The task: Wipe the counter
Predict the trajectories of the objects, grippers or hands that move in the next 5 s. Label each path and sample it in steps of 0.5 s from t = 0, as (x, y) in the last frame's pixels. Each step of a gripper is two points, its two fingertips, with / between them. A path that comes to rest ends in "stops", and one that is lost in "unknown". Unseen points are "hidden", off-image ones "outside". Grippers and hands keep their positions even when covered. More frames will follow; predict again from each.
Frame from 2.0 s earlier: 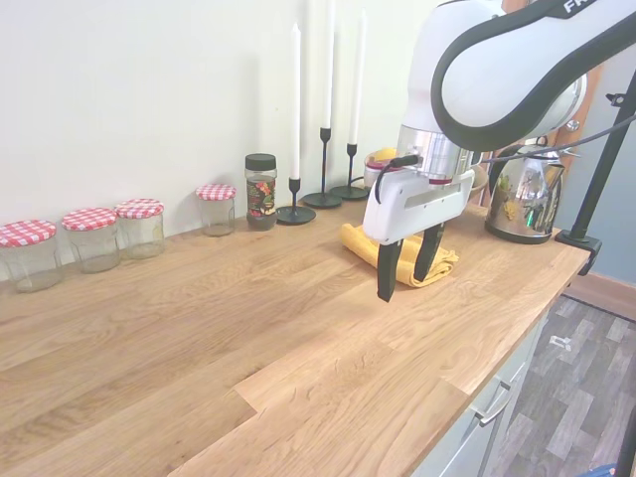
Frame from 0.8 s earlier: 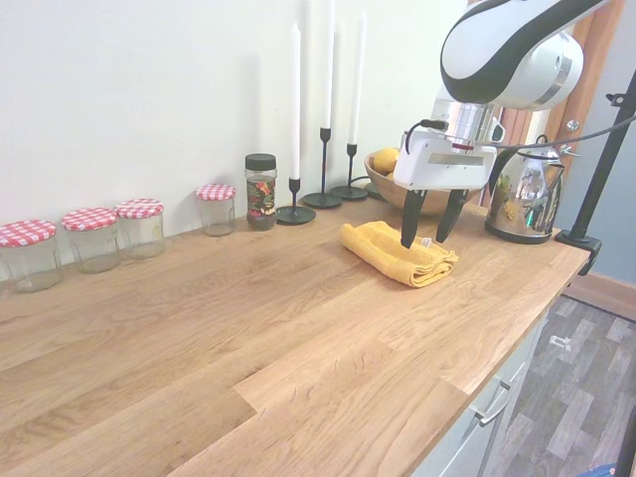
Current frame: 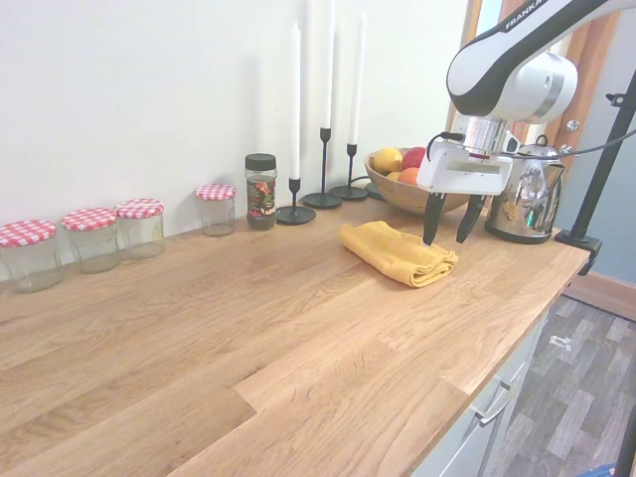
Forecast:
robot gripper: (427, 244)/(460, 242) (430, 249)/(462, 247) (432, 253)/(460, 251) (439, 255)/(455, 253) (447, 255)/(452, 254) (444, 256)/(448, 255) (439, 258)/(443, 257) (436, 257)/(440, 256) (437, 249)/(442, 248) (431, 249)/(446, 246) (424, 241)/(448, 238)

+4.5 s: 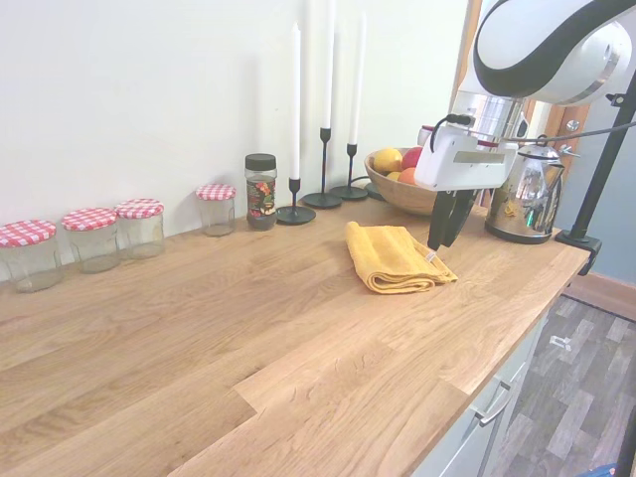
folded yellow cloth: (396, 259) (396, 259) (396, 259) (396, 259) (396, 259) (396, 259) (396, 259) (397, 259) (399, 258) (396, 261) (379, 272)
robot gripper: (432, 249)/(446, 246) (424, 242)/(448, 239) (416, 235)/(449, 232) (402, 238)/(435, 235) (392, 243)/(424, 240) (388, 256)/(419, 250) (387, 258)/(418, 252) (391, 259)/(414, 253) (395, 258)/(409, 252) (392, 259)/(404, 253) (376, 269)/(388, 262)

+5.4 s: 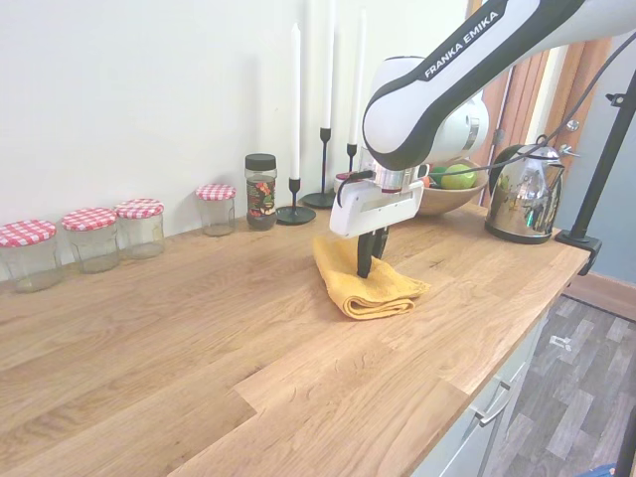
folded yellow cloth: (365, 281) (316, 321) (282, 357) (289, 353) (326, 317) (372, 274) (396, 259) (417, 250) stops
robot gripper: (363, 277)/(375, 268) (315, 313)/(328, 300) (282, 345)/(295, 328) (287, 342)/(301, 324) (324, 310)/(338, 295) (371, 269)/(384, 259) (394, 258)/(405, 251) (414, 250)/(426, 245) (416, 249)/(428, 244) (416, 246)/(430, 241) (412, 236)/(430, 234)

